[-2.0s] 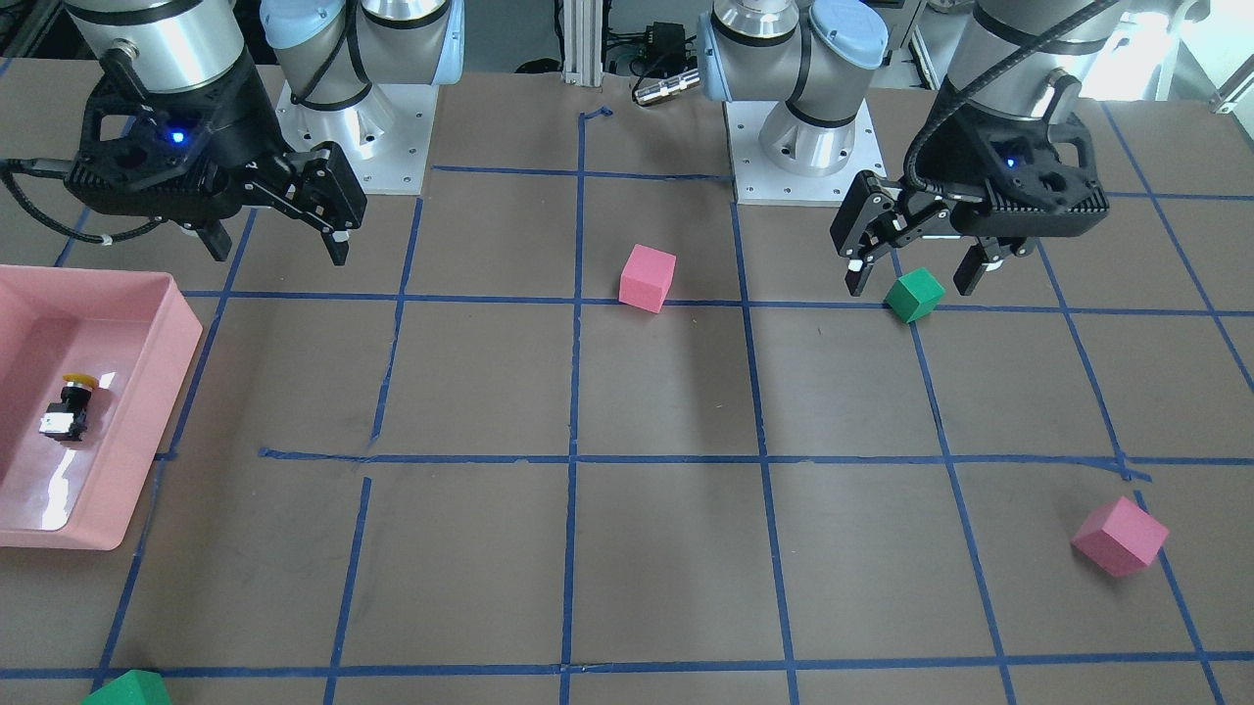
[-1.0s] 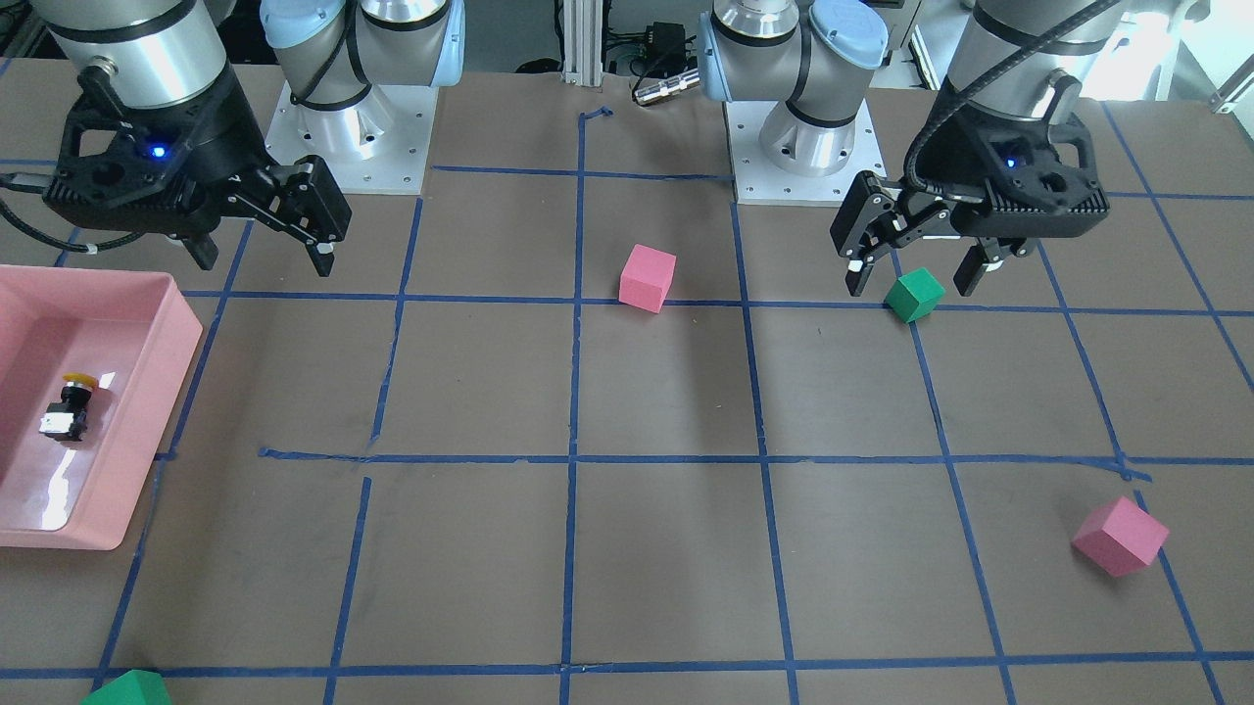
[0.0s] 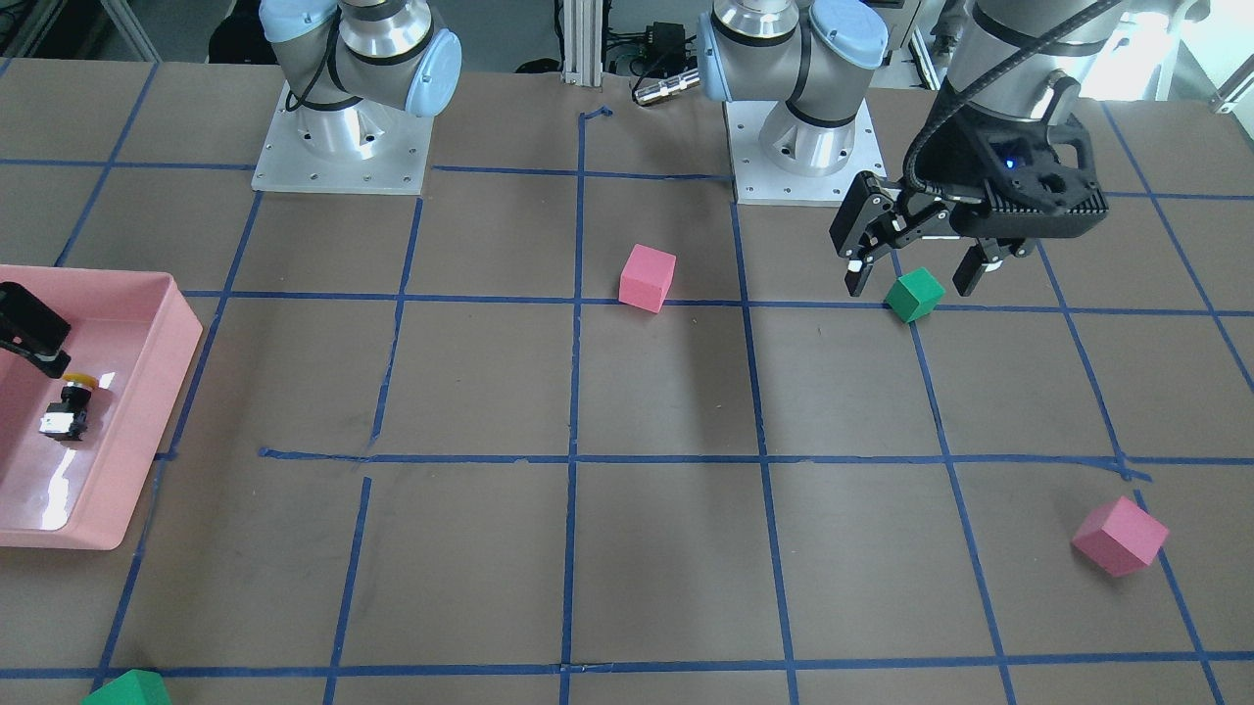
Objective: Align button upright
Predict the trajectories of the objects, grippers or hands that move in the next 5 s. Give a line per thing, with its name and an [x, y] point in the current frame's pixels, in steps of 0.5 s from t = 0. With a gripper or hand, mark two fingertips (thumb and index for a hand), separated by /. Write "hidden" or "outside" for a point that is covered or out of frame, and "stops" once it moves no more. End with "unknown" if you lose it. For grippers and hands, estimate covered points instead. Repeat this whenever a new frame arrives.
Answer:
person's hand: outside outside outside outside outside [1100, 80]/[1103, 90] [895, 70]/[882, 78] outside outside outside outside
robot's right gripper: [97, 362]/[3, 349] [45, 395]/outside [55, 410]/outside [65, 415]/outside [84, 422]/[5, 419] [112, 416]/[37, 415] [119, 416]/[47, 414] [120, 415]/[49, 414] [128, 409]/[58, 408] [137, 402]/[67, 400] [139, 398]/[70, 397]

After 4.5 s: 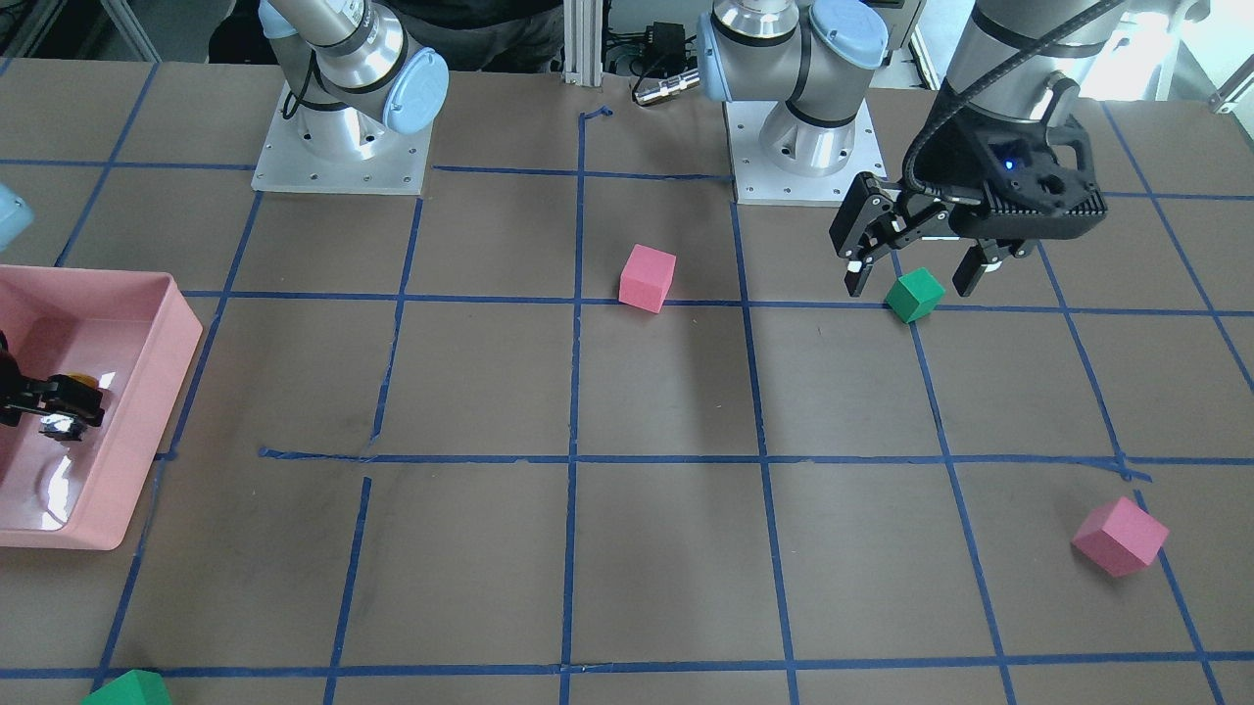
yellow-capped black push button: [69, 407] [69, 407] [69, 407] [69, 407] [69, 407] [61, 406] [41, 401] [20, 397] [89, 405] [201, 419] [313, 432]
robot's right gripper: [136, 402]/[66, 401] [139, 399]/[70, 398] [136, 395]/[66, 394] [139, 405]/[69, 403] [142, 410]/[73, 409] [142, 411]/[84, 409] [130, 411]/[100, 411] [93, 409]/[60, 409] [49, 410]/[11, 411] [147, 441]/[106, 442] [342, 453]/[305, 451]

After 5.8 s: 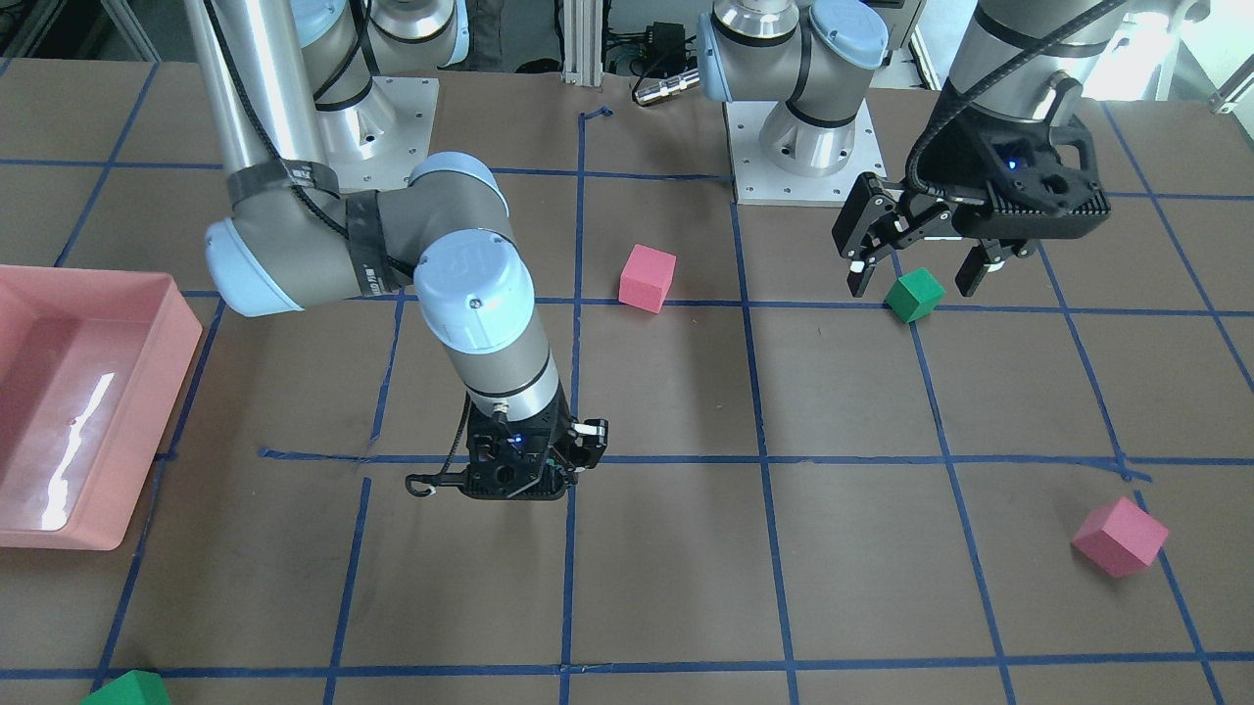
robot's left gripper: [956, 286]/[854, 291] [956, 286]/[854, 291] [956, 287]/[854, 292] [956, 288]/[854, 292] [956, 288]/[853, 292] [953, 289]/[851, 294] [954, 289]/[851, 293] [955, 287]/[852, 291] [949, 289]/[848, 293] [905, 305]/[809, 304] [890, 320]/[798, 319]
robot's right gripper: [586, 460]/[554, 459] [615, 463]/[584, 463] [616, 467]/[586, 467] [614, 465]/[584, 465] [613, 462]/[584, 462] [614, 459]/[583, 460] [622, 457]/[576, 458] [625, 449]/[563, 452] [552, 418]/[472, 422] [402, 321]/[310, 325] [357, 242]/[254, 246]

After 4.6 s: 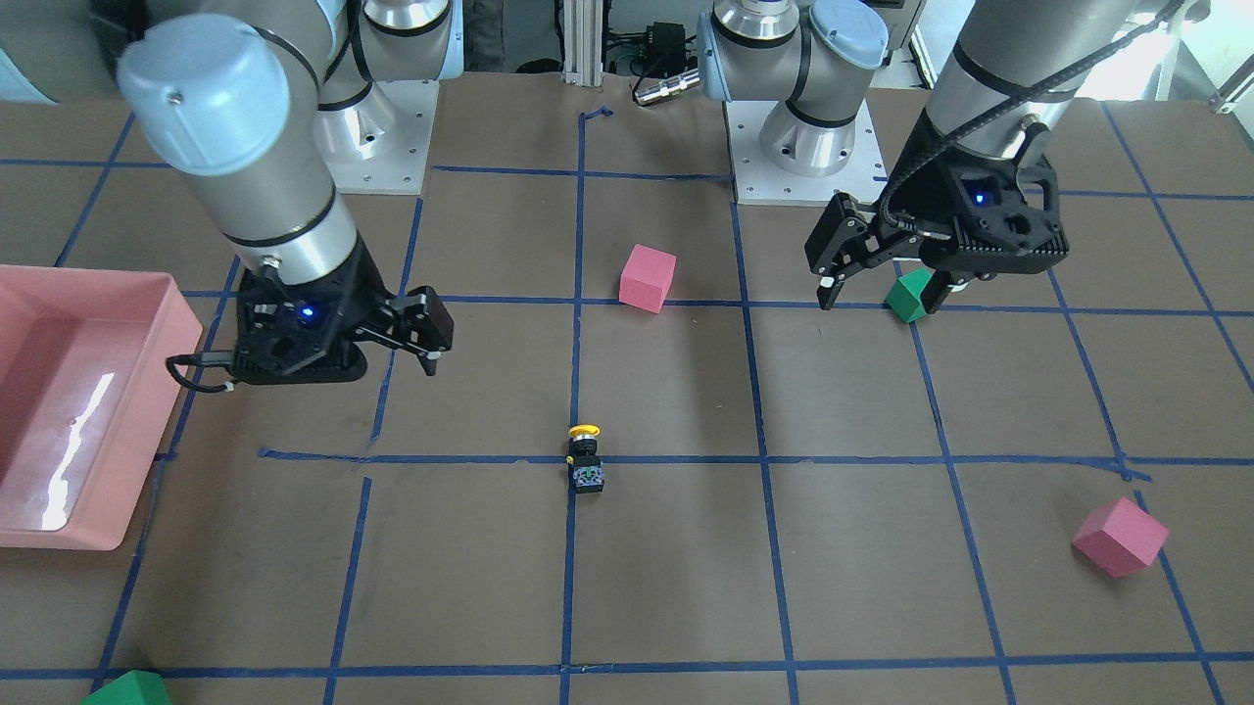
yellow-capped black push button: [584, 460] [584, 460] [584, 460] [584, 460] [584, 460] [584, 460] [584, 460] [584, 460] [596, 475] [601, 480] [589, 464]
robot's left gripper: [898, 308]/[804, 305] [886, 321]/[796, 321] [824, 334]/[743, 342] [776, 384]/[703, 394] [705, 412]/[635, 425] [640, 421]/[577, 431] [632, 423]/[574, 426] [621, 431]/[586, 433] [613, 440]/[587, 441] [630, 459]/[604, 465] [601, 414]/[582, 431]
robot's right gripper: [383, 295]/[288, 298] [354, 238]/[251, 241] stops

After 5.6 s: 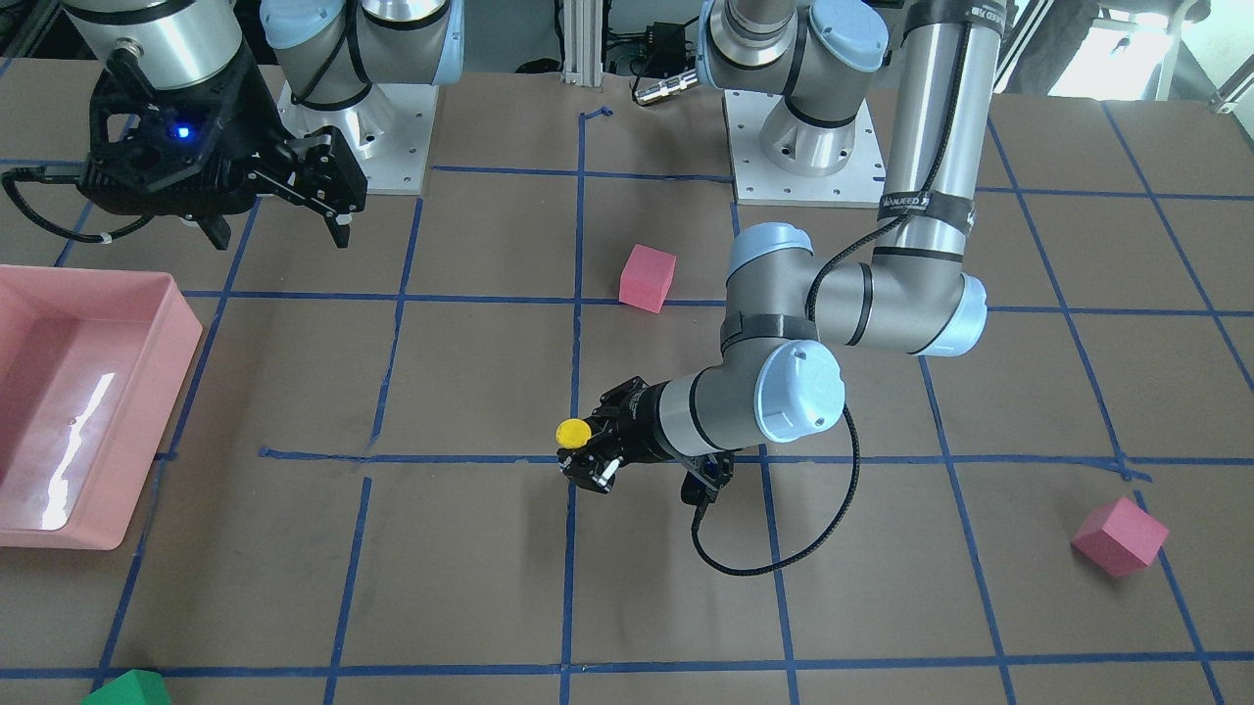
robot's left gripper: [587, 413]/[576, 436] [584, 415]/[574, 438] [596, 406]/[574, 454] [642, 392]/[603, 452] [738, 340]/[668, 378] [875, 295]/[774, 299] [947, 275]/[839, 272] [942, 278]/[836, 275] [939, 271]/[836, 268] stops

